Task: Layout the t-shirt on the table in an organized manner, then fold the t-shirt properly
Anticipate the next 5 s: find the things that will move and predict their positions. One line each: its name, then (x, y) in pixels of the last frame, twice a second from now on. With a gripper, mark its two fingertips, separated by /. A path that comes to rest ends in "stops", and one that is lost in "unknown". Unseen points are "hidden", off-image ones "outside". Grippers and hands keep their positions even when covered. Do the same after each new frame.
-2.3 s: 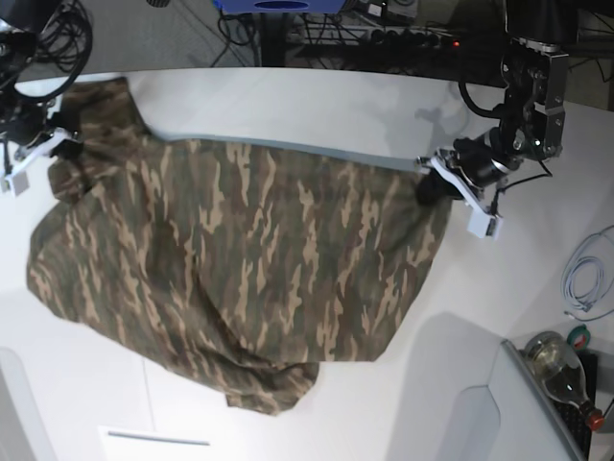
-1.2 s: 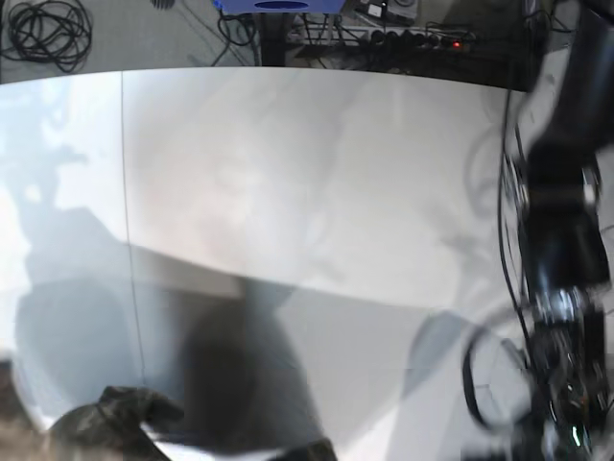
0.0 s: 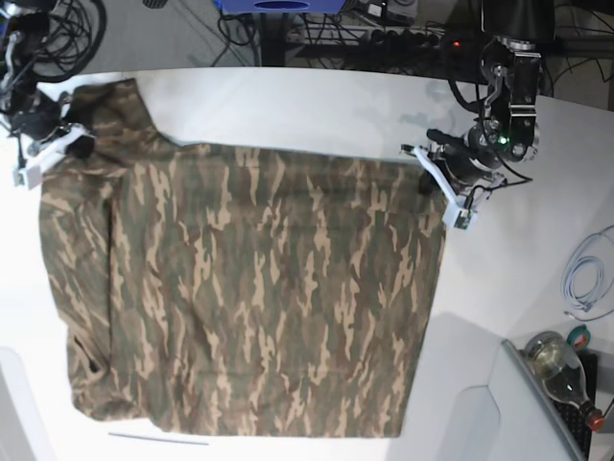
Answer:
camouflage t-shirt: (238, 279) (241, 276) (242, 275) (242, 277) (240, 274) (237, 267) (237, 264) (251, 254) (257, 250) stops
robot's left gripper: (427, 193)/(426, 193) (430, 191)/(429, 190) (430, 188)/(429, 188) (446, 182)/(446, 182) (444, 174)/(443, 174) (446, 173)/(446, 173) (446, 170)/(445, 170) (486, 158)/(472, 157) (488, 156)/(469, 156) (489, 156)/(470, 156) (481, 155)/(480, 155)
robot's right gripper: (82, 159)/(81, 158) (35, 221)/(11, 203) (52, 250)/(51, 249) (33, 225)/(33, 224) (42, 182)/(41, 181) (44, 222)/(44, 222) (31, 197)/(30, 196) (34, 201)/(33, 200) (102, 138)/(65, 117) (114, 113)/(95, 101) (115, 99)/(114, 99)

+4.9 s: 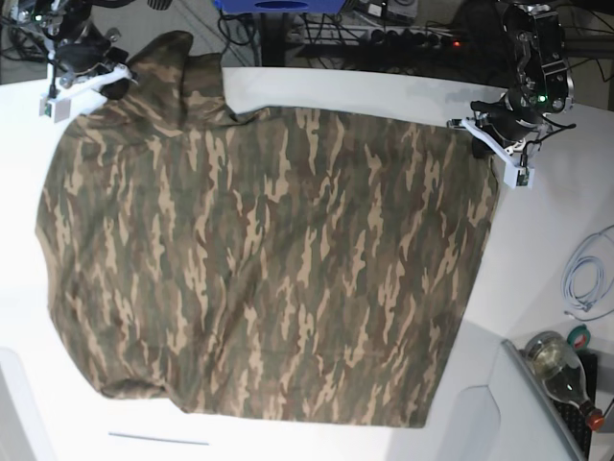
camouflage t-shirt: (257, 250) (257, 245) (257, 267) (251, 293) (252, 297) stops
robot's left gripper: (481, 156)/(480, 156) (487, 164)/(486, 164) (479, 216)/(477, 216) (463, 240)/(462, 240) (465, 249)/(464, 249) (459, 252)/(458, 253) (459, 269)/(453, 271) (459, 318)/(428, 332) (514, 196)/(491, 213) (489, 215)/(469, 234) (473, 231)/(462, 243)
robot's right gripper: (113, 101)/(112, 101) (105, 129)/(104, 129) (88, 223)/(87, 222) (73, 262)/(72, 262) (96, 310)/(95, 309) (95, 295)/(94, 295) (91, 297)/(79, 289) (80, 295)/(48, 281) (33, 222)/(14, 195) (44, 210)/(26, 183) (67, 225)/(52, 199)

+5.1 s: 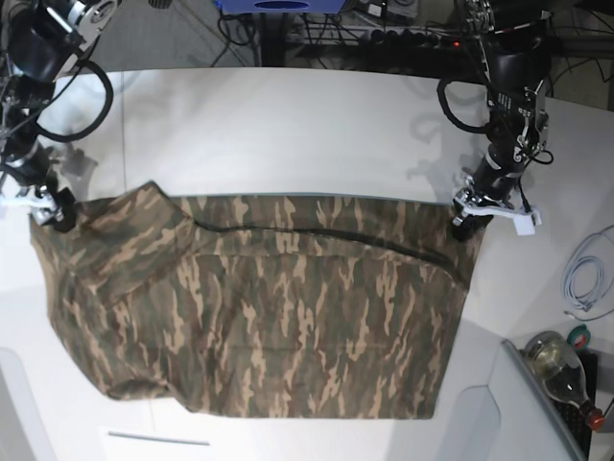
camouflage t-shirt: (251, 301) (259, 321) (267, 341) (264, 316) (261, 291) (250, 371) (112, 436) (184, 327) (249, 250) (257, 230) (263, 219)
robot's left gripper: (467, 229)/(462, 234) (463, 231)/(462, 232) (481, 320)/(480, 321) (477, 239)/(476, 240) (496, 215)/(495, 215) (462, 394)/(461, 394) outside (475, 290)/(473, 290) (488, 190)/(487, 190) (487, 156)/(485, 156) (502, 139)/(501, 140)
robot's right gripper: (59, 230)/(46, 203) (55, 223)/(55, 222) (34, 313)/(34, 312) (47, 223)/(47, 222) (34, 198)/(33, 198) (27, 367)/(26, 366) outside (24, 241)/(23, 240) (49, 149)/(48, 149) (49, 125)/(48, 125) (54, 121)/(53, 120)

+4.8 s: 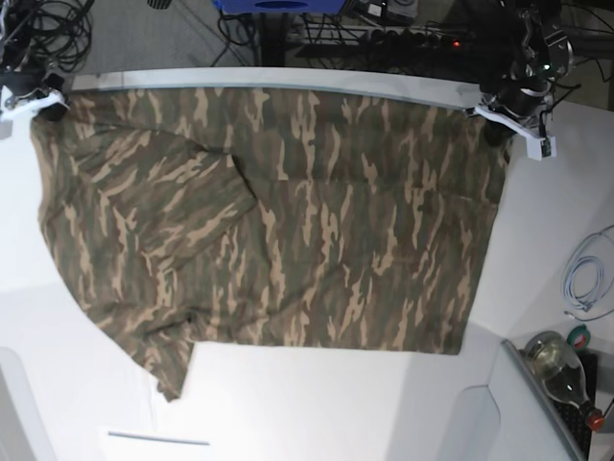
camouflage t-shirt: (261, 219) (267, 218) (269, 218) (269, 218) (269, 218) (269, 218) (270, 217) (271, 216) (272, 215) (274, 213) (278, 206)
robot's left gripper: (500, 142)/(499, 142) (503, 140)/(502, 140) (566, 128)/(534, 145) (532, 215)/(532, 216) (459, 209)/(459, 209) (460, 207)/(460, 207) (463, 208)/(463, 208) (485, 273)/(485, 273) (496, 273)/(464, 282) (479, 267)/(478, 268) (480, 243)/(479, 243)
robot's right gripper: (51, 120)/(50, 120) (58, 122)/(54, 118) (21, 146)/outside (22, 288)/outside (65, 290)/(34, 271) (81, 288)/(61, 278) (79, 286)/(77, 285) (85, 261)/(83, 261) (88, 260)/(86, 260) (89, 254)/(87, 253) (91, 244)/(89, 244)

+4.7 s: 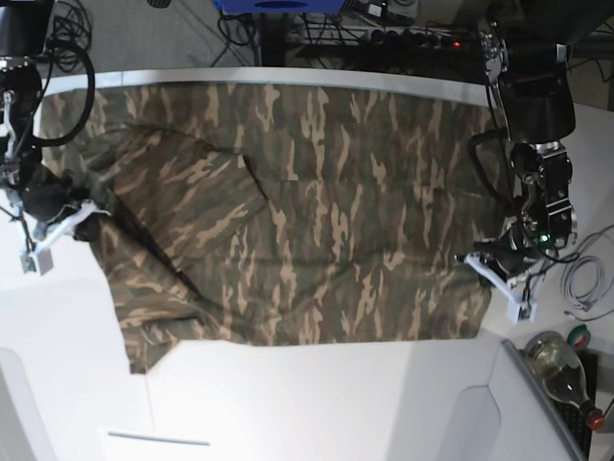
camouflage t-shirt: (275, 212) (279, 203) (281, 199) (281, 199) (281, 199) (281, 199) (281, 199) (281, 199) (281, 199) (281, 199) (279, 204)
robot's left gripper: (486, 283)/(485, 284) (480, 234)/(479, 234) (477, 206)/(475, 206) (478, 208)/(477, 208) (478, 208)/(476, 208) (478, 212)/(477, 212) (491, 201)/(461, 199) (547, 258)/(517, 266) (501, 278)/(474, 288) (496, 278)/(475, 286) (463, 313)/(462, 313)
robot's right gripper: (90, 244)/(88, 244) (102, 230)/(100, 230) (119, 198)/(109, 196) (124, 275)/(89, 264) (127, 256)/(105, 249) (124, 245)/(124, 244) (124, 246)/(124, 246) (125, 246)/(124, 246) (124, 246)/(124, 246) (123, 247)/(123, 247) (110, 271)/(109, 271)

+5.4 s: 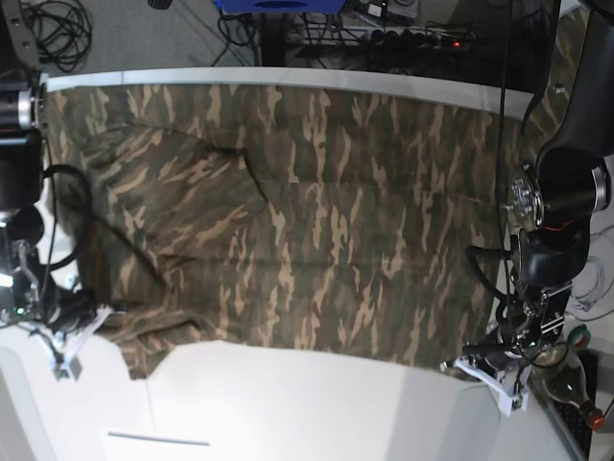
camouflage t-shirt: (279, 221) (273, 213) (266, 205) (264, 192) (264, 183) (264, 175) (266, 173) (269, 171) stops
robot's left gripper: (474, 374)/(473, 374) (478, 365)/(477, 365) (500, 324)/(499, 324) (506, 280)/(505, 280) (506, 250)/(505, 250) (513, 225)/(512, 224) (516, 224)/(515, 224) (522, 226)/(520, 226) (512, 201)/(511, 201) (518, 199)/(506, 197) (600, 199)/(564, 208)
robot's right gripper: (100, 326)/(99, 326) (85, 323)/(84, 323) (82, 304)/(81, 304) (63, 287)/(63, 287) (62, 243)/(61, 243) (58, 204)/(57, 204) (62, 220)/(61, 220) (67, 206)/(66, 206) (74, 173)/(74, 174) (89, 192)/(65, 196) (127, 284)/(94, 282)

